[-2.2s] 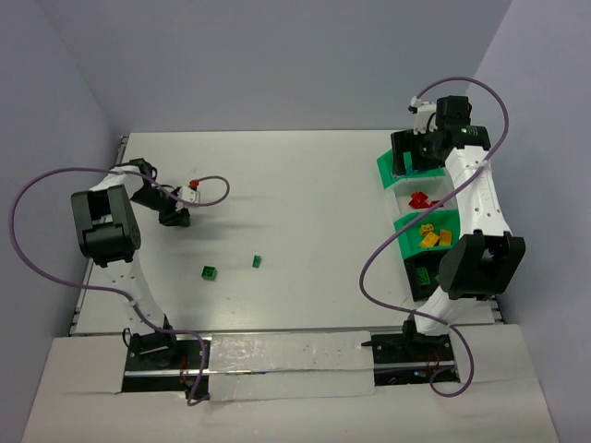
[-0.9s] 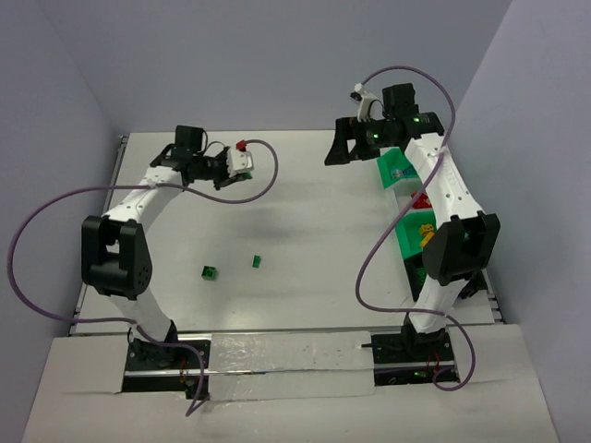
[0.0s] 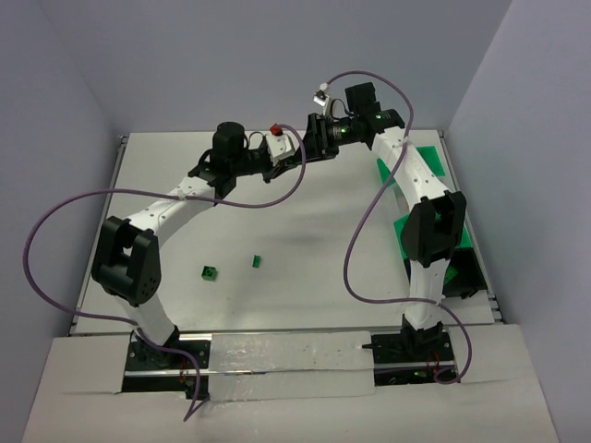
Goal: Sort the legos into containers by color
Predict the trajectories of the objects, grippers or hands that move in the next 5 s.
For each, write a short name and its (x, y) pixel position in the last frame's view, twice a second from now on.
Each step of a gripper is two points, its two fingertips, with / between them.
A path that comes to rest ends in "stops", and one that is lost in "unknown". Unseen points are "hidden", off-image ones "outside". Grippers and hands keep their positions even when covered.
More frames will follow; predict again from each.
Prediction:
small green lego brick: (294, 163) (294, 166) (300, 167) (360, 164) (419, 207) (436, 246) (442, 263) (436, 269) (433, 270) hidden hidden
robot's left gripper: (296, 160)/(298, 165) (296, 162)/(297, 166) (291, 148)/(302, 177) (272, 142)/(289, 167) (263, 143)/(282, 163) (252, 158)/(272, 177) (244, 165)/(264, 183) (239, 168)/(259, 185) (228, 174)/(247, 191) (213, 191)/(231, 207) (178, 186)/(200, 189)
robot's right gripper: (292, 160)/(300, 161) (295, 160)/(298, 160) (298, 163)/(300, 164) (361, 157)/(364, 157) (419, 205)/(424, 204) (442, 254)/(447, 253) (441, 257)/(446, 255) (437, 266)/(453, 261) (419, 224)/(441, 216) (345, 208)/(363, 195) (274, 234)/(280, 215)

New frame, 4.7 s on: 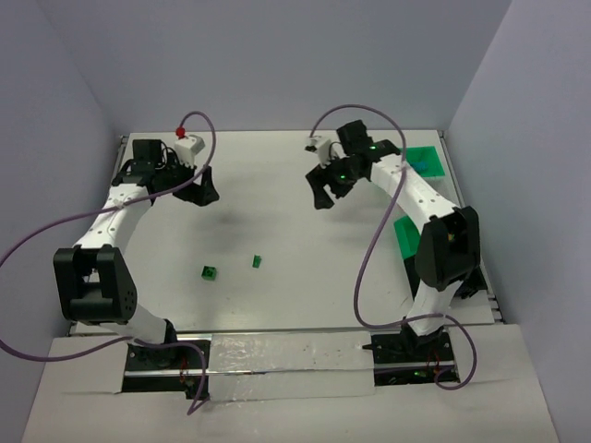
narrow green lego brick: (257, 261) (257, 261) (257, 261) (257, 261) (257, 261) (257, 261) (259, 257) (268, 239) (327, 202) hidden hidden
robot's left gripper: (198, 187)/(219, 197) (177, 187)/(197, 191) (174, 191)/(193, 192) (172, 193)/(192, 194) (172, 202)/(191, 203) (169, 205)/(189, 208) (168, 206)/(189, 210) (170, 203)/(190, 206) (199, 168)/(218, 175) (222, 163)/(238, 170) (224, 166)/(240, 173)
robot's right gripper: (316, 207)/(331, 192) (269, 233)/(269, 212) (271, 256)/(253, 243) (274, 257)/(258, 249) (269, 259)/(253, 252) (264, 264)/(253, 259) (266, 263)/(260, 260) (269, 253)/(264, 250) (324, 197)/(323, 192) (413, 237)/(414, 232) (449, 257)/(451, 252)

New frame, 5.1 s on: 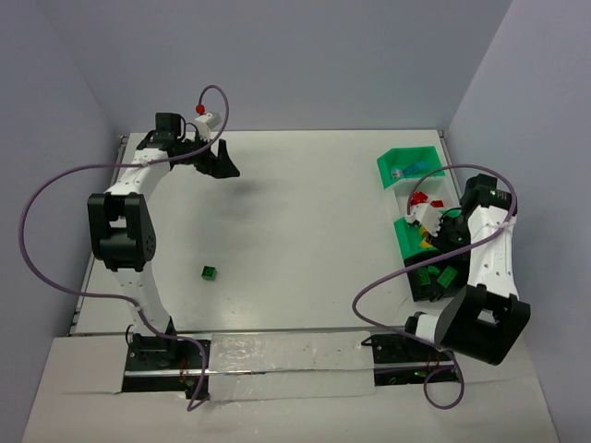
robot's left gripper: (224, 167)/(240, 173) (223, 174)/(238, 181) (220, 173)/(235, 181) (195, 182)/(210, 197) (185, 241)/(196, 269) (204, 249)/(203, 275) (210, 252)/(206, 274) (210, 258)/(206, 279) (209, 255)/(205, 278) (215, 262)/(210, 281) (216, 264)/(211, 279)
robot's right gripper: (451, 260)/(453, 255) (455, 267)/(457, 262) (453, 272)/(460, 254) (390, 211)/(401, 186) (361, 202)/(374, 181) stops

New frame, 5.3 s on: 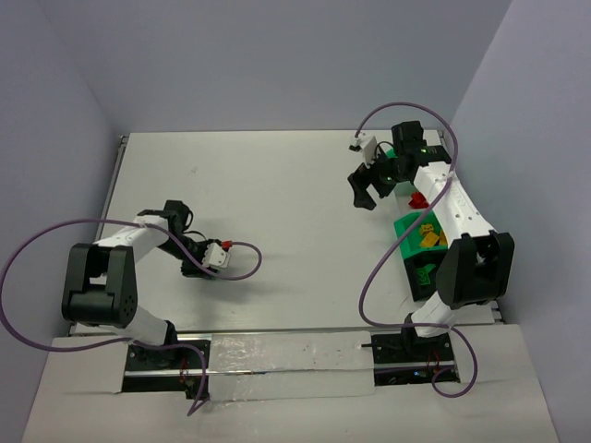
square green lego brick: (210, 272) (217, 256) (245, 203) (277, 187) (288, 181) (291, 179) (315, 176) (345, 175) (419, 214) (443, 248) (453, 264)
robot's left gripper: (216, 264)/(211, 279) (217, 261)/(214, 271) (244, 197)/(245, 208) (278, 181)/(281, 192) (288, 174)/(291, 186) (289, 173)/(292, 184) (287, 167)/(294, 189) (272, 160)/(285, 187) (266, 159)/(283, 179) (263, 162)/(281, 179) (247, 166)/(267, 180)
robot's right gripper: (355, 204)/(371, 184) (342, 199)/(359, 184) (330, 192)/(346, 184) (306, 183)/(319, 176) (290, 180)/(302, 177) (286, 177)/(294, 176) (286, 178)/(289, 178) (341, 173)/(346, 172) (419, 221)/(426, 219) (444, 258)/(452, 256) (449, 268)/(457, 266)

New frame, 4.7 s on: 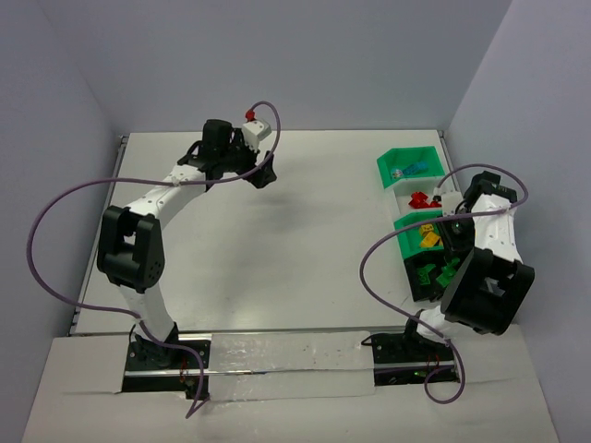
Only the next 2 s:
robot's left gripper: (257, 162)/(276, 178) (239, 171)/(260, 183) (216, 175)/(238, 183) (189, 186)/(214, 190) (186, 206)/(212, 207)
robot's right gripper: (448, 260)/(456, 258) (440, 272)/(465, 265) (397, 204)/(425, 192) (312, 181)/(334, 168) (299, 224)/(320, 211)

